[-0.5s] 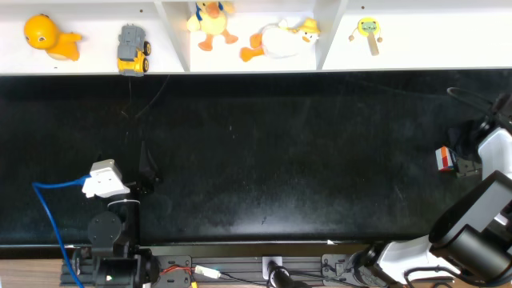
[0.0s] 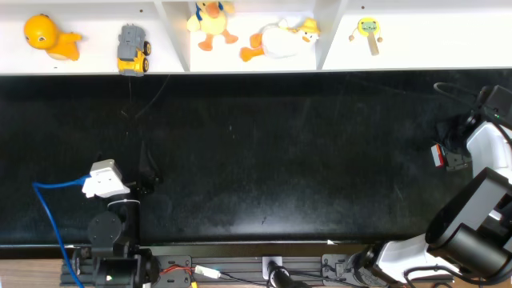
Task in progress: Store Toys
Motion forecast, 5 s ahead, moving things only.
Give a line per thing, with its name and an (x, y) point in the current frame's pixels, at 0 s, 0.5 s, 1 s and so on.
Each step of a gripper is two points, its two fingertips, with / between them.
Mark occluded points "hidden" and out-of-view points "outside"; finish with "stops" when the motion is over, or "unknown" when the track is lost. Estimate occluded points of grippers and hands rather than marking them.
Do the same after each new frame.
Rubik's cube: (445, 153) (446, 152) (447, 151) (461, 115) (478, 71) (476, 50) (460, 46) (445, 42) (446, 40) (452, 38) (451, 37)
robot's right gripper: (441, 135)/(451, 161) (442, 143)/(449, 158) (442, 147)/(451, 161) (461, 107)/(478, 117) (456, 88)/(477, 93) (452, 60)/(471, 60) (464, 50)/(484, 49) (434, 44)/(452, 39) (439, 40)/(456, 37) (441, 42)/(457, 40) (439, 34)/(455, 32)

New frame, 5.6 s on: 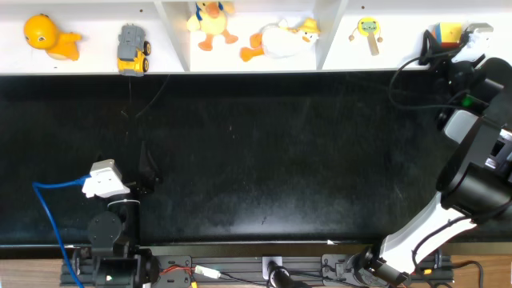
robot's right gripper: (427, 33)/(462, 31) (442, 40)/(479, 51) (408, 77)/(452, 82) (324, 100)/(366, 84) (325, 99)/(367, 84) (336, 105)/(385, 87) (346, 142)/(395, 131) (347, 147)/(386, 146) (346, 143)/(381, 144) stops

